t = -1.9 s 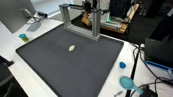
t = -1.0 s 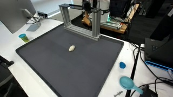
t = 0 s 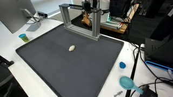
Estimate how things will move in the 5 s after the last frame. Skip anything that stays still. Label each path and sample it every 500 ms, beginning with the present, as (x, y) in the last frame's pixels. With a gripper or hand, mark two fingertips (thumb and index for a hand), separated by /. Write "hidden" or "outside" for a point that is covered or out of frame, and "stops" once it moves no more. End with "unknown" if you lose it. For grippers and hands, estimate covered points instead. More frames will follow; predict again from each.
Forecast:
gripper: outside outside outside outside outside outside (82, 1)/(86, 4) (82, 2)/(86, 5) (83, 2)/(86, 5) (85, 2)/(87, 4) (84, 1)/(87, 4)

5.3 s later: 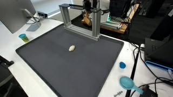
gripper: (84, 1)/(87, 4) (85, 1)/(87, 3) (84, 0)/(87, 3) outside/(87, 2) outside/(87, 2) (85, 0)/(87, 1) outside/(88, 3) outside/(87, 2) outside/(88, 2) outside outside

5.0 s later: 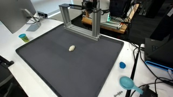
gripper: outside outside/(89, 2) (80, 1)/(87, 4) (81, 2)/(87, 4) (83, 1)/(90, 3) (84, 2)/(91, 3) (84, 1)/(89, 5) (83, 1)/(89, 4) outside/(89, 1) (81, 1)/(89, 3) (81, 2)/(89, 4)

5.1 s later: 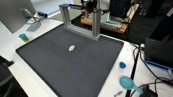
wooden roller with black grip block: (87, 13) (87, 13) (87, 13) (87, 13) (87, 13) (87, 13) (87, 13) (87, 13) (86, 13) (84, 13) (81, 15)
gripper: (82, 3)/(90, 5) (83, 4)/(89, 6) (84, 4)/(89, 5) (84, 4)/(89, 5) (84, 4)/(89, 5) (84, 4)/(89, 5) (84, 4)/(89, 5) (84, 4)/(89, 4) (84, 5)/(88, 5) outside outside

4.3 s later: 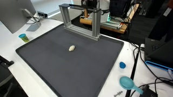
wooden roller with black grip block: (86, 12) (82, 14) (79, 16) (75, 21) (71, 32) (70, 36) (70, 38) (71, 40) (71, 40) (71, 40) (70, 38)
gripper: (83, 3)/(88, 3) outside (72, 2)/(77, 2) (72, 7)/(77, 8) (67, 22)/(71, 24) (66, 25)/(69, 27) (66, 28)/(69, 31) (67, 30)/(71, 33) (68, 32)/(71, 34) (67, 33)/(70, 35) (67, 30)/(70, 32)

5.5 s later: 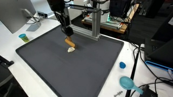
wooden roller with black grip block: (69, 38) (68, 42) (68, 44) (67, 44) (63, 43) (59, 42) (66, 44) (67, 44) (69, 37) (70, 30) (72, 23)
human hand: outside (165, 6)/(161, 5) (164, 6)/(160, 5) (164, 6)/(160, 5) outside outside (168, 4)/(166, 3) (168, 5)/(165, 3) outside outside outside
gripper: (64, 28)/(68, 30) (64, 34)/(67, 36) (64, 34)/(66, 37) (62, 35)/(64, 38) (60, 37)/(62, 40) (55, 31)/(56, 34) (62, 33)/(64, 36) (64, 34)/(66, 37) (66, 33)/(69, 35) (68, 32)/(72, 35) (66, 14)/(71, 15)

